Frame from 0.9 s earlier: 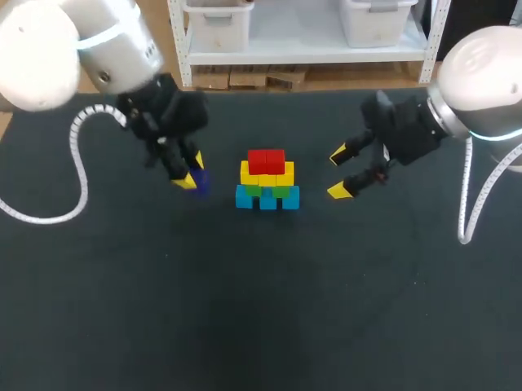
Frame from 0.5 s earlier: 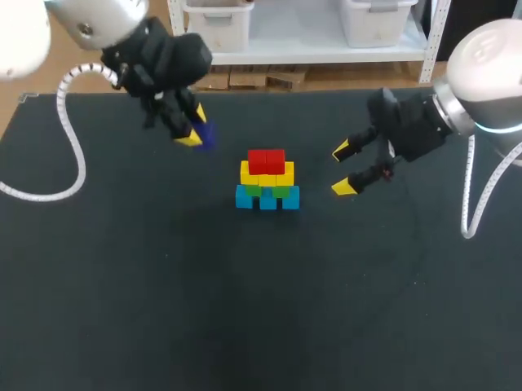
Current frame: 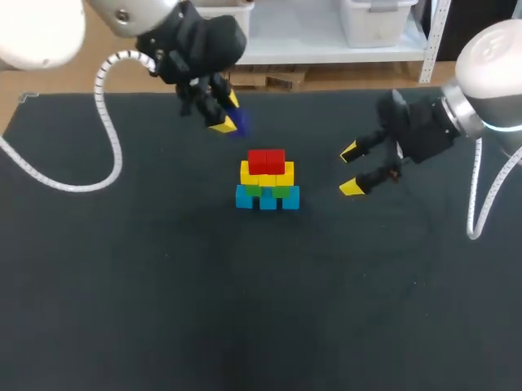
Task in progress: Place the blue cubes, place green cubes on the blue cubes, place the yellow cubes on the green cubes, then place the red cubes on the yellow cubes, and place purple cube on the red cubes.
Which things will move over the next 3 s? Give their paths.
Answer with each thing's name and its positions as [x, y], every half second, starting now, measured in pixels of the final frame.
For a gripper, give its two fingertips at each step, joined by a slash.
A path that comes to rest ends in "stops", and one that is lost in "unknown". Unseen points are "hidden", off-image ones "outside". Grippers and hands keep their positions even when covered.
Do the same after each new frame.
purple cube: [237, 122] [260, 135] [268, 143] [266, 146] stops
robot's left gripper: [234, 112]/[231, 126] [258, 126]/[255, 140] [264, 135]/[262, 147] [263, 138]/[262, 150] stops
robot's right gripper: [344, 190]/[345, 160] [351, 193]/[353, 164] [354, 194]/[356, 165] [357, 194]/[359, 166] stops

